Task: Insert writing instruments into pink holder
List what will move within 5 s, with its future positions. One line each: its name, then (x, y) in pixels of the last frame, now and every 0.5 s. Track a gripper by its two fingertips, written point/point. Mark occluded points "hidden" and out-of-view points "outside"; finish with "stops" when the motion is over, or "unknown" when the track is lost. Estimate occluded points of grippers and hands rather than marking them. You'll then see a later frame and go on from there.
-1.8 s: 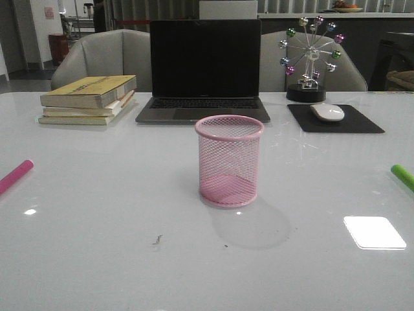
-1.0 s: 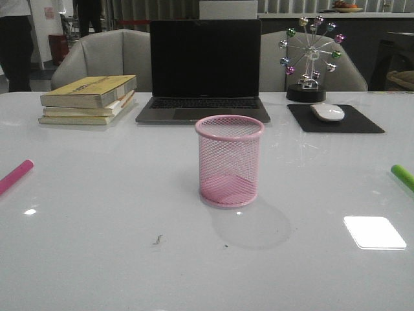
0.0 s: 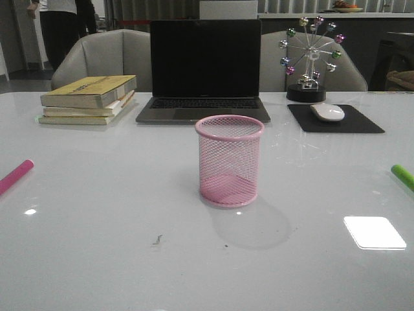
green marker pen: (410, 182) (410, 182) (410, 182) (410, 182) (410, 182) (411, 182) (412, 177) (393, 143) (304, 93) (231, 72) (227, 138)
robot's right gripper: outside outside outside outside outside (397, 186)/outside (407, 191)/outside (389, 133)/(411, 132) outside (217, 40)/(236, 39) (209, 97)/(238, 93)

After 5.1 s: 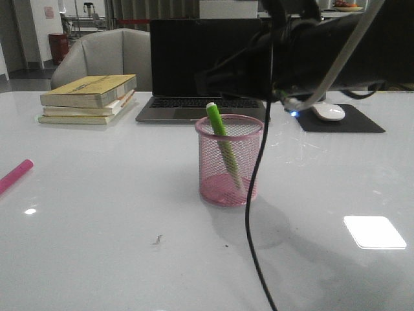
pink marker pen: (9, 180) (9, 180) (9, 180) (9, 180) (9, 180) (9, 180) (9, 180) (21, 156) (42, 114) (108, 59) (230, 81)
robot's left gripper: outside outside outside outside outside outside/(9, 140) (9, 165)/(42, 169) (16, 175)/(36, 177) (22, 163)/(34, 164) (130, 26)/(142, 26) (259, 36)/(274, 36)
robot's right gripper: (211, 85)/(241, 81) (308, 2)/(347, 3) outside outside stops

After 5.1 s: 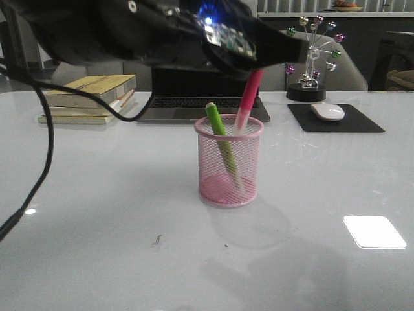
pink marker pen: (251, 89) (254, 108) (236, 141) (232, 148) stops
robot's left gripper: (263, 53)/(278, 54) (260, 79)/(280, 81) (247, 15)/(278, 16) outside outside outside outside outside outside outside outside

